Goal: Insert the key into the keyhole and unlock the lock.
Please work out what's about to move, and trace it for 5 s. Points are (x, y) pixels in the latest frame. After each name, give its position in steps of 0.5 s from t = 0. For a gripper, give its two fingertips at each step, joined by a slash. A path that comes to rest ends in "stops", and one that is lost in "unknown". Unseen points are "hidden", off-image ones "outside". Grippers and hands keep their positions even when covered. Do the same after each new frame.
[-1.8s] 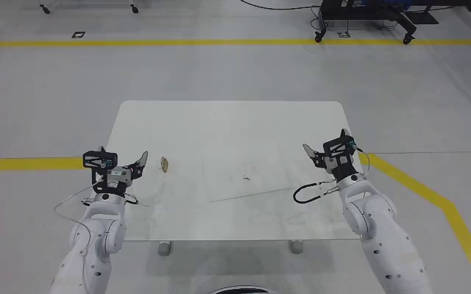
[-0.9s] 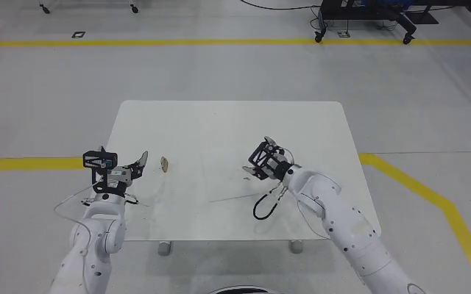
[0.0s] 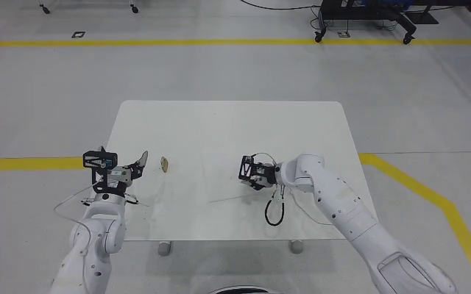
small metal key: (247, 178) hidden hidden hidden hidden hidden hidden hidden (242, 175) (245, 171) (256, 164)
clear plastic sheet: (245, 172) (247, 171) (249, 170) (252, 169) (254, 168) (253, 168) (251, 168) (248, 168) stops
robot's left gripper: (103, 148)/(151, 153) (103, 148)/(151, 153) (103, 148)/(151, 153) (103, 148)/(151, 153) (103, 148)/(151, 153) (103, 148)/(151, 153) (103, 148)/(151, 153) (161, 147)/(199, 171) (193, 148)/(222, 177) (201, 151)/(225, 180) (197, 142)/(228, 169)
robot's right gripper: (242, 184)/(245, 171) (245, 173)/(245, 172) (251, 171)/(251, 169) (249, 175)/(251, 169) (250, 181)/(252, 167) (251, 173)/(251, 173) (251, 173)/(251, 172) (244, 175)/(244, 175) (243, 176)/(243, 176) (244, 174)/(244, 173) (255, 160)/(255, 159)

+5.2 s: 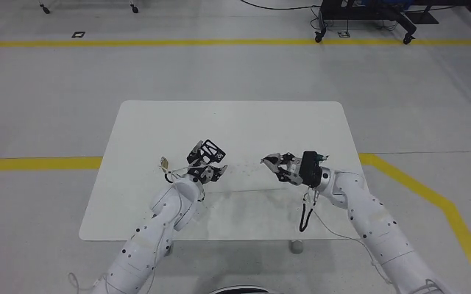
small metal key: (262, 162) (261, 162) (242, 156) (241, 150) (238, 146) (226, 147) (224, 149) stops
robot's left gripper: (197, 143)/(229, 169) (187, 139)/(223, 160) (186, 138)/(192, 158) (195, 144)/(198, 166) (215, 150)/(219, 175) (219, 147)/(225, 165) (224, 151)/(225, 155) (223, 150)/(223, 151) (220, 149)/(220, 149) stops
robot's right gripper: (263, 159)/(263, 159) (265, 162)/(265, 161) (242, 150)/(242, 150) (242, 145)/(242, 145) (242, 139)/(242, 138) (227, 142)/(227, 141) (224, 142)/(224, 142) (223, 144)/(223, 144) (224, 147)/(224, 146) (223, 149)/(223, 149) (224, 155)/(225, 145)

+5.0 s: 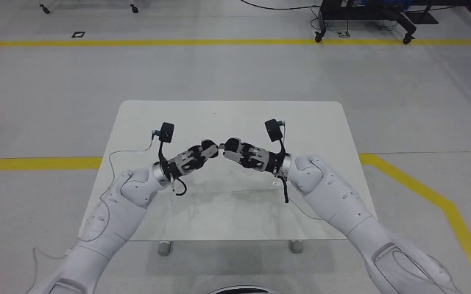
small metal key: (221, 146) (222, 157) (224, 155) (226, 154) (228, 153) (228, 152) (228, 151) (228, 151) (227, 151) (237, 147) (247, 143)
robot's left gripper: (218, 147)/(218, 147) (221, 156)/(221, 157) (223, 159)/(224, 159) (223, 158)/(223, 158) (215, 146)/(218, 159) (219, 144)/(220, 162) (226, 150)/(227, 150) (224, 148)/(224, 148) (224, 149)/(224, 149) (225, 151)/(225, 151) (207, 137)/(211, 151)
robot's right gripper: (224, 155)/(225, 145) (225, 161)/(226, 153) (224, 161)/(224, 158) (224, 161)/(224, 161) (231, 151)/(231, 151) (232, 150)/(232, 150) (232, 150)/(232, 150) (231, 153)/(231, 151) (230, 156)/(231, 152) (229, 155)/(229, 155) (244, 145)/(244, 145)

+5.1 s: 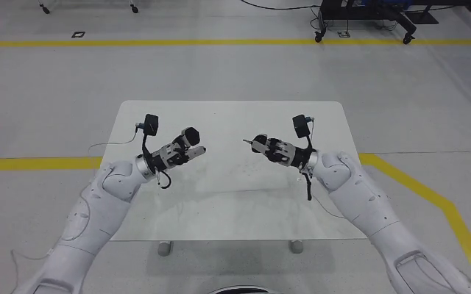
small metal key: (249, 142) (255, 139) (255, 139) (255, 139) (255, 139) (255, 139) (255, 133) (255, 124) (254, 117) (249, 121) (244, 124)
brass padlock: (164, 165) (164, 165) (164, 165) (164, 165) (182, 160) (200, 156) (208, 149) (208, 140) (208, 132) (211, 132) (214, 132)
robot's left gripper: (198, 133)/(204, 152) (160, 134)/(185, 155) (142, 148)/(176, 156) (160, 157)/(175, 159) (166, 159)/(167, 159) (201, 154)/(201, 155) (209, 133)/(209, 133) (212, 133)/(212, 133) (213, 130)/(212, 129) (218, 132)/(217, 131) (213, 126)/(213, 125)
robot's right gripper: (251, 143)/(251, 143) (257, 140)/(257, 140) (257, 140)/(257, 140) (257, 140)/(257, 140) (257, 140)/(257, 140) (257, 140)/(257, 140) (257, 140)/(257, 140) (254, 135)/(254, 135) (258, 118)/(258, 118) (257, 118)/(257, 118) (246, 127)/(246, 127)

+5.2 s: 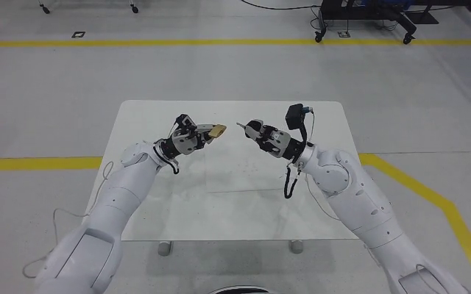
small metal key: (242, 126) (241, 128) (241, 130) (240, 133) (239, 138) (239, 142) (238, 144) stops
brass padlock: (215, 132) (216, 133) (218, 134) (220, 136) (221, 139) stops
robot's left gripper: (215, 127)/(215, 126) (219, 133)/(218, 133) (219, 131)/(219, 130) (219, 131)/(219, 130) (221, 135)/(221, 134) (222, 139)/(222, 138) stops
robot's right gripper: (244, 127)/(245, 127) (238, 135)/(238, 135) (241, 135)/(242, 135) (243, 132)/(243, 131) (247, 139)/(248, 138) (244, 144)/(244, 144) (240, 146)/(240, 145) (239, 146)/(239, 145) (237, 147)/(237, 147) (236, 147)/(236, 146) (233, 147)/(233, 147)

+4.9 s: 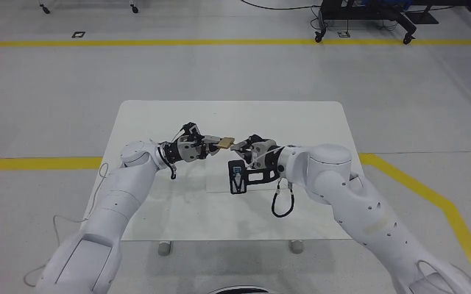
small metal key: (233, 145) (241, 137) (251, 136) (242, 140) (234, 144) (237, 141) (242, 137) (235, 140) (228, 142) (230, 145) (236, 147)
brass padlock: (224, 143) (222, 138) (227, 148) (224, 150) (221, 152) (214, 146) (209, 138) (215, 135) (223, 135) stops
robot's left gripper: (222, 140)/(222, 140) (219, 137)/(219, 137) (226, 146)/(226, 145) (226, 149)/(225, 149) (224, 147)/(224, 147) (222, 140)/(222, 140) (219, 130)/(219, 130) (235, 137)/(235, 137) (229, 129)/(229, 129) (232, 132)/(232, 132) (232, 133)/(232, 133)
robot's right gripper: (235, 147)/(234, 146) (242, 139)/(242, 138) (253, 139)/(253, 138) (239, 143)/(238, 143) (236, 146)/(235, 146) (236, 145)/(236, 144) (244, 139)/(244, 139) (222, 144)/(222, 143) (227, 142)/(227, 142) (228, 148)/(228, 148) (234, 149)/(234, 149)

